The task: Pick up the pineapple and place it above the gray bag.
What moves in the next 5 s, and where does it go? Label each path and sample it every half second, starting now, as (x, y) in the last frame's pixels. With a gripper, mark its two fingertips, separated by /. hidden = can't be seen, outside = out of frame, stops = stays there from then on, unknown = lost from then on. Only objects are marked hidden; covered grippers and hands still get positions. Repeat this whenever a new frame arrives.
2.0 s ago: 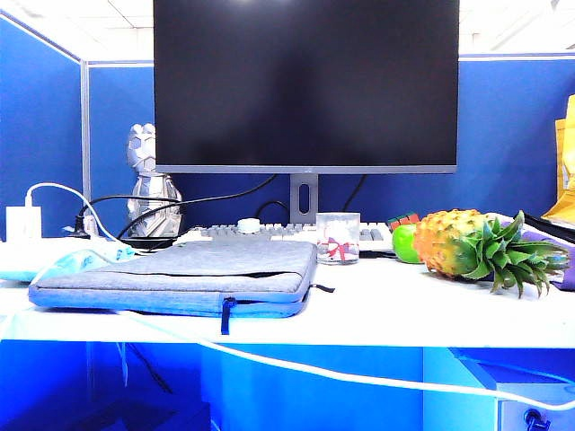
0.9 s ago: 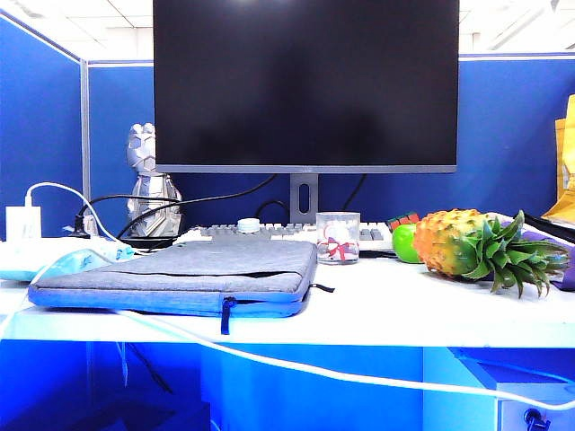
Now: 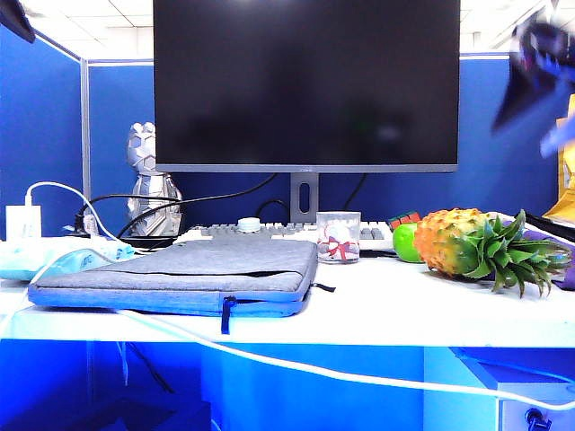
pineapple: (485, 248) (484, 248) (468, 245) (464, 245) (466, 241) (467, 211) (437, 148) (370, 96) (296, 114) (267, 165) (248, 116)
robot's left gripper: outside/(35, 44) outside/(36, 44) outside/(39, 41) outside/(40, 41) outside/(41, 39) outside/(41, 39) (2, 58)/(59, 36) (31, 54)/(86, 27) (40, 51)/(92, 19) stops
robot's right gripper: (497, 136)/(547, 154) (496, 214)/(548, 235) (482, 244)/(530, 259) (469, 220)/(513, 222) (477, 254)/(515, 256) (503, 243)/(507, 243) (473, 126)/(475, 125) (415, 54)/(416, 51) (344, 66)/(341, 62) (311, 119)/(308, 116) (297, 84)/(296, 80)

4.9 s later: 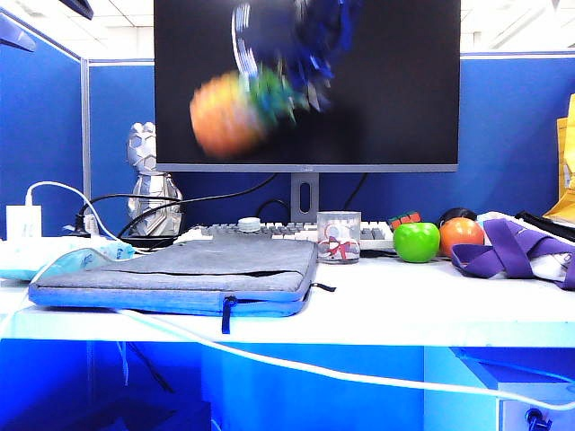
pineapple: (245, 110) (262, 159) (254, 177) (248, 186) (248, 204) (233, 201) (218, 198) stops
robot's left gripper: (40, 52)/(92, 21) (46, 51)/(96, 15) (49, 51)/(99, 15) (48, 51)/(99, 15) (46, 57)/(96, 22) (46, 57)/(96, 21) (47, 57)/(97, 20) (49, 54)/(98, 17) outside outside outside
robot's right gripper: (298, 92)/(297, 89) (317, 119)/(315, 115) (301, 131)/(299, 128) (297, 136)/(294, 133) (300, 152)/(289, 141) (255, 136)/(243, 119) (244, 127)/(233, 109) (277, 79)/(274, 32) outside outside outside

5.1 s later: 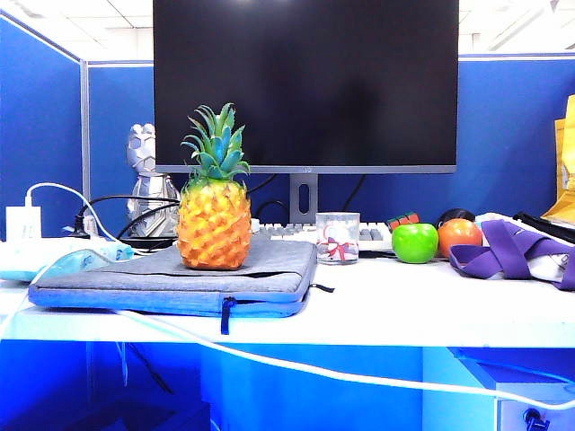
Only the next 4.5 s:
robot's left gripper: outside outside/(1, 21) outside outside outside outside outside outside stops
robot's right gripper: outside (462, 26)/(525, 45) (500, 25)/(567, 33) outside outside outside outside outside outside outside

